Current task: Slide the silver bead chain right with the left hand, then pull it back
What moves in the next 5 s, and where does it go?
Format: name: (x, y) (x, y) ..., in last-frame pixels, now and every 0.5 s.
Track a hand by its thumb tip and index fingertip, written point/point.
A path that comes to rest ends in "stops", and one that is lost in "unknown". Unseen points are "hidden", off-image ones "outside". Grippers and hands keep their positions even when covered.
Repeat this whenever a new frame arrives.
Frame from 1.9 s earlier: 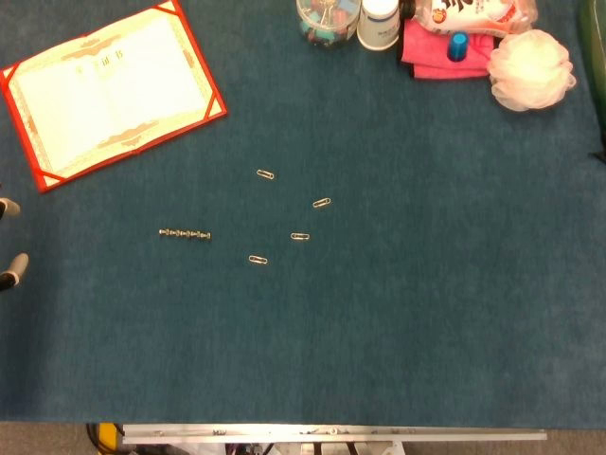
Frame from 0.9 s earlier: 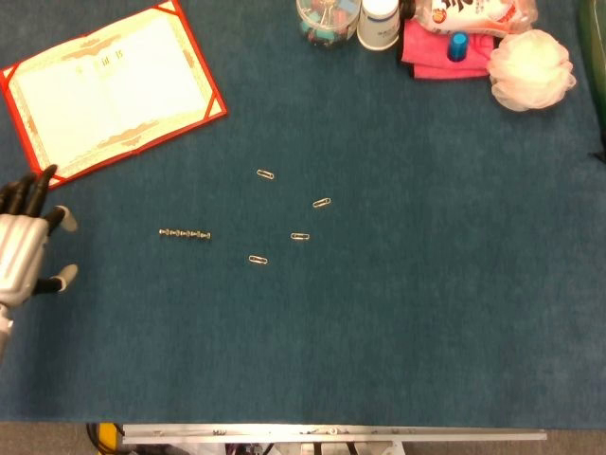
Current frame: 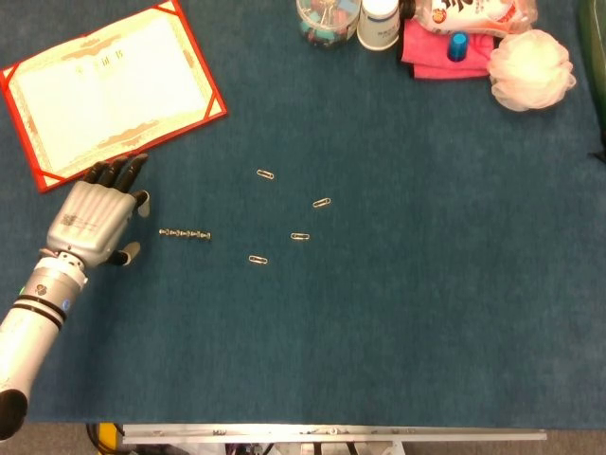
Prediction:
silver bead chain: (185, 233) (185, 233) (185, 233) (185, 233) (185, 233) (185, 233) (185, 234) (184, 231) (187, 233) (192, 239) (214, 254)
left robot hand: (136, 245)/(145, 214) (152, 246)/(159, 220) (155, 243)/(158, 219) (164, 243)/(166, 221) (166, 241)/(168, 222) (166, 240)/(166, 224) (166, 239)/(165, 228) (166, 238)/(163, 229) (168, 240)/(165, 231) (172, 245)/(170, 236) (193, 259)/(192, 250)

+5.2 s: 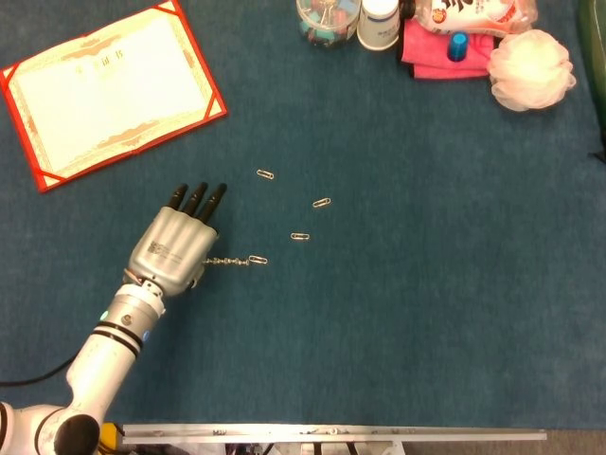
silver bead chain: (223, 261) (232, 256) (240, 250) (247, 244) (255, 239) (268, 238) (271, 233) (274, 234) (270, 233) (229, 224) (158, 226)
metal paper clip: (258, 259) (257, 256) (265, 250) (273, 245) (280, 241) (292, 241) (295, 235) (298, 237) (295, 235) (255, 222) (185, 220)
metal paper clip: (300, 236) (300, 236) (300, 236) (300, 236) (300, 236) (300, 236) (300, 236) (301, 237) (295, 235) (255, 222) (185, 220)
left robot hand: (202, 265)/(201, 256) (210, 261)/(209, 252) (218, 255)/(217, 246) (226, 249)/(226, 239) (233, 243)/(233, 234) (246, 241)/(247, 232) (249, 235)/(250, 226) (252, 237)/(253, 227) (248, 236)/(249, 227) (206, 230)/(206, 220) (137, 236)/(134, 227)

